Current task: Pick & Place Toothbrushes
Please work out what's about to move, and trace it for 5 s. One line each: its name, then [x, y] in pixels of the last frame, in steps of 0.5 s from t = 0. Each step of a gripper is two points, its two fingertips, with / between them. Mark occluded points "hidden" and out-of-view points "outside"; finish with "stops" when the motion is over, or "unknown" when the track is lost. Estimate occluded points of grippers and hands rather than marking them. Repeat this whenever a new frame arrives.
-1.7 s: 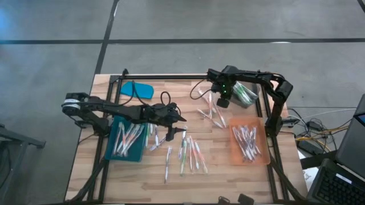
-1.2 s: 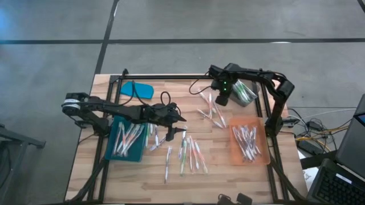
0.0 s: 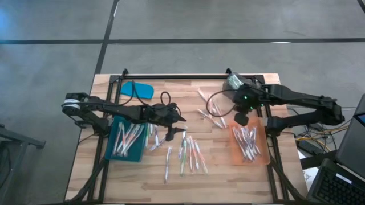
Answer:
purple wrapped toothbrush: [156, 130] [156, 130] [156, 130] [156, 130] [156, 130] [157, 130] [159, 129] [166, 125] [179, 122] [189, 123] [193, 117]
purple wrapped toothbrush: [163, 141] [163, 141] [163, 141] [163, 141] [163, 141] [164, 141] [167, 139] [175, 135] [176, 128] [172, 122] [172, 121]
robot's left gripper: [186, 121]/[186, 130] [174, 117]/[176, 125] [169, 122]/[172, 129] [168, 127]/[171, 135] [168, 131]/[171, 138] [173, 134]/[174, 137] [178, 135]/[178, 135] [188, 135]/[188, 135] [196, 136]/[196, 137] [198, 134]/[198, 134] [198, 128]/[198, 128]
robot's right gripper: [234, 110]/[234, 110] [235, 114]/[235, 114] [232, 113]/[232, 113] [231, 113]/[231, 113] [230, 112]/[230, 112] [230, 112]/[230, 112] [230, 112]/[230, 112] [230, 112]/[230, 112] [230, 113]/[230, 113] [226, 113]/[226, 113] [216, 114]/[216, 114]

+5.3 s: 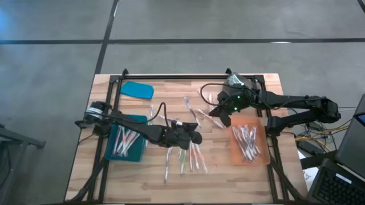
purple wrapped toothbrush: [193, 112] [197, 113] [199, 113] [199, 114] [198, 114] [198, 114] [199, 116] [204, 114] [228, 118] [238, 125] [242, 130]
robot's left gripper: [197, 124]/[197, 124] [203, 126]/[203, 126] [204, 126]/[204, 126] [204, 126]/[204, 126] [204, 125]/[204, 125] [204, 125]/[204, 125] [205, 128]/[203, 128] [206, 133]/[204, 137] [201, 128]/[200, 132] [193, 122]/[192, 125] [190, 122]/[189, 124]
robot's right gripper: [209, 115]/[209, 115] [206, 115]/[206, 111] [205, 116]/[205, 111] [204, 118]/[204, 114] [196, 121]/[197, 116] [198, 119]/[198, 118] [199, 119]/[199, 118] [203, 118]/[203, 117] [220, 118]/[220, 117] [229, 122]/[229, 122] [236, 130]/[236, 129]

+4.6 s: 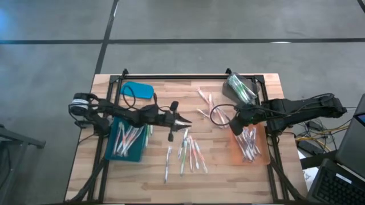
purple wrapped toothbrush: [240, 126] [242, 131] [244, 135] [244, 139] [243, 141] stops
robot's left gripper: [192, 123]/[191, 126] [190, 122]/[189, 124] [189, 122]/[189, 125] [189, 122]/[189, 125] [189, 123]/[188, 126] [189, 124]/[188, 126] [189, 124]/[188, 126] [187, 126]/[187, 128] [187, 127]/[186, 129] [185, 141]/[182, 147] [184, 150]/[180, 157]
robot's right gripper: [229, 124]/[230, 123] [239, 132]/[239, 132] [248, 139]/[248, 139] [247, 142]/[248, 141] [248, 144]/[249, 144] [247, 144]/[249, 144] [245, 146]/[251, 144] [241, 140]/[247, 138] [238, 133]/[241, 131] [238, 128]/[239, 128] [238, 128]/[239, 128]

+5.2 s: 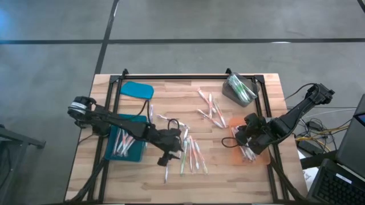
green wrapped toothbrush: [184, 157] [184, 157] [184, 156] [185, 155] [186, 154] [187, 153] [188, 151] [191, 147] [197, 146] [201, 149] [205, 151]
orange wrapped toothbrush: [194, 153] [194, 153] [195, 153] [198, 153] [199, 153] [201, 154] stops
robot's left gripper: [183, 152]/[180, 159] [184, 148]/[186, 155] [184, 155]/[186, 160] [184, 156]/[186, 160] [185, 155]/[185, 156] [187, 154]/[187, 154] [189, 149]/[189, 149] [192, 145]/[192, 145] [201, 145]/[201, 145] [207, 152]/[207, 152] [208, 154]/[208, 154]
robot's right gripper: [238, 129]/[239, 128] [238, 129]/[239, 128] [237, 129]/[238, 128] [236, 131]/[238, 129] [236, 131]/[237, 129] [236, 131]/[236, 130] [221, 140]/[222, 138] [210, 150]/[212, 146] [204, 156]/[207, 149] [202, 159]/[204, 151] [200, 158]/[202, 151]

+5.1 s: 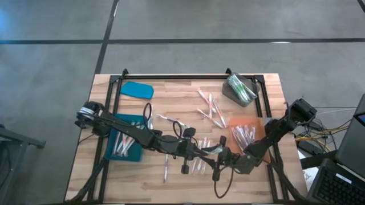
green wrapped toothbrush: [204, 151] [204, 152] [204, 152] [206, 153] [212, 147] [220, 120] [231, 93] [236, 85] [237, 81] [236, 84] [237, 86]
robot's left gripper: [208, 154]/[208, 154] [208, 154]/[208, 154] [207, 150]/[206, 159] [204, 143]/[204, 155] [193, 124]/[194, 135] [180, 113]/[182, 122] [178, 105]/[181, 114] [177, 98]/[181, 107] stops
robot's right gripper: [199, 157]/[201, 150] [200, 154]/[200, 153] [200, 154]/[200, 153] [200, 154]/[201, 153] [201, 147]/[201, 146] [208, 122]/[208, 121] [223, 95]/[223, 94] [236, 80]/[237, 79] [240, 82]/[241, 81] [242, 88]/[243, 87] [245, 91]/[246, 91]

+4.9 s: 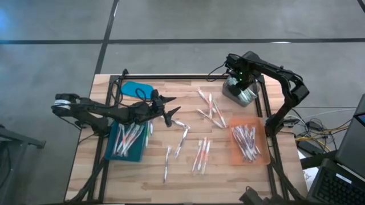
robot's right gripper: [244, 90]/[245, 90] [246, 92]/[247, 91] [242, 92]/[243, 91] [244, 93]/[245, 92] [243, 93]/[246, 91] [242, 92]/[246, 90] [240, 86]/[243, 84] [231, 90]/[232, 89] [217, 100]/[219, 98] [213, 107]/[215, 104] [213, 116]/[216, 112]

